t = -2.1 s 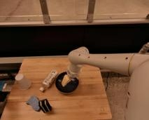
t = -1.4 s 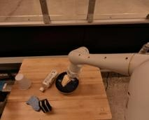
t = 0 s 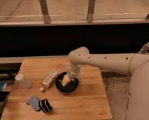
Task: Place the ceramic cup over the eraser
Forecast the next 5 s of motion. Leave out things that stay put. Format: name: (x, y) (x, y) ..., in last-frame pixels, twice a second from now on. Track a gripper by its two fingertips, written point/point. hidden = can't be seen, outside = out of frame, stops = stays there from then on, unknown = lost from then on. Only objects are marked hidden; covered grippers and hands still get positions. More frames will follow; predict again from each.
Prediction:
robot's right gripper: (63, 86)/(75, 79) (61, 82)/(72, 74) (46, 78)/(55, 68) (35, 79)/(43, 67) (35, 79)/(43, 67) (27, 79)/(33, 66) (20, 81)/(25, 68) (17, 85)/(21, 72) (18, 87)/(22, 75) (18, 88)/(22, 76) (19, 86)/(21, 79)

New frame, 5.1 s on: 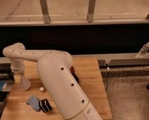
white cup: (23, 82) (23, 82) (31, 73) (45, 67) (55, 69) (57, 78) (55, 84) (55, 85) (55, 87) (52, 91) (46, 96)
robot's right gripper: (19, 86)/(21, 79) (20, 81)/(20, 80) (28, 71)/(28, 70) (42, 66)/(42, 65) (52, 66)/(53, 65) (55, 76)/(55, 75) (53, 80)/(53, 79) (53, 80)/(53, 79) (53, 82)/(54, 81) (51, 87)/(52, 86) (43, 91)/(44, 90)

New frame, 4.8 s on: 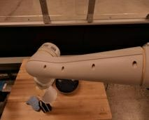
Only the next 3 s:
white cup: (48, 94) (44, 98) (42, 102) (44, 103) stops
robot's right gripper: (46, 90)/(46, 89) (41, 94)/(41, 92) (39, 97)/(40, 96) (42, 98)/(42, 97) (42, 100)/(43, 97) (38, 106)/(46, 92) (37, 109)/(48, 89)

